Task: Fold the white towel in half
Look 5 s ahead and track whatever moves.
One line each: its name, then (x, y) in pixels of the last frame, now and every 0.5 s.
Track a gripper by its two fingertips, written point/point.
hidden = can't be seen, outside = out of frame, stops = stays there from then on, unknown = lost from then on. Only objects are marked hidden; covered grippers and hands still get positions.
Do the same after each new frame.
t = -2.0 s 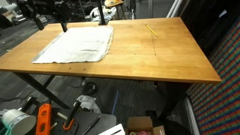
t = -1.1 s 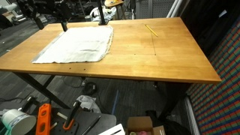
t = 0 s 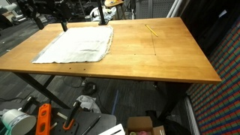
gripper: (66, 30)/(44, 29) (67, 31)/(45, 30) (78, 35)/(59, 32) (98, 34)/(83, 32) (112, 43)/(97, 41) (114, 52)/(99, 50) (106, 55)/(90, 50) (105, 54)/(91, 48) (108, 54)/(93, 49) (111, 57)/(95, 52) (105, 56)/(89, 50)

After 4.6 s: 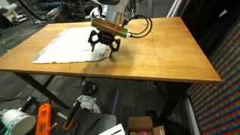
white towel: (78, 45) (77, 45) (77, 45) (76, 45) (76, 45) (75, 44) (73, 44) (70, 43) (67, 43) (66, 43) (64, 43)
gripper: (110, 57)/(94, 52) (103, 55)/(88, 49) (100, 57)/(85, 50) (96, 57)/(87, 54) (93, 56)/(92, 56) (94, 54)/(92, 53) (87, 49)/(86, 49) (75, 48)/(74, 48) (66, 50)/(65, 50) (54, 51)/(53, 51) (48, 44)/(47, 44)

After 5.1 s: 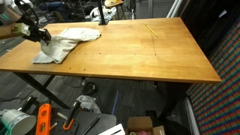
gripper: (48, 45)/(47, 45) (49, 49)/(48, 49) (45, 61)/(38, 64) (41, 61)/(25, 64) (53, 46)/(36, 47) (65, 50)/(48, 50) (63, 52)/(47, 52) (56, 52)/(42, 53) (59, 55)/(47, 56) (66, 56)/(54, 57) (75, 54)/(64, 55)

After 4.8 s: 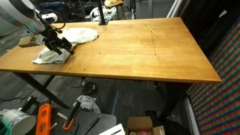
gripper: (72, 54)/(62, 55) (75, 54)/(65, 56) (72, 48)/(61, 50) (60, 51)/(46, 53) (37, 54)/(21, 55) (33, 48)/(16, 48) (40, 49)/(26, 49) (46, 50)/(33, 51) (50, 54)/(41, 55) (48, 56)/(46, 57) (45, 54)/(45, 54)

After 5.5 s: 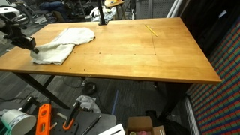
gripper: (37, 52)/(37, 52) (35, 53)/(35, 53) (42, 56)/(41, 56) (46, 58)/(46, 58) (49, 57)/(48, 57) (48, 57)/(48, 57) (46, 59)/(46, 59) (41, 57)/(40, 57) (39, 55)/(36, 56) (41, 62)/(28, 66) (35, 61)/(18, 64)

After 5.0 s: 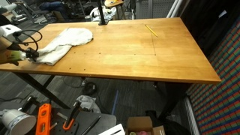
gripper: (35, 61)/(18, 64) (47, 56)/(30, 58) (64, 58)/(47, 61) (69, 56)/(52, 58) (71, 45)/(54, 46) (65, 39)/(49, 40) (66, 40)/(49, 41) (67, 30)/(50, 30) (74, 24)/(59, 24) (88, 31)/(75, 31) (91, 32)/(80, 30)

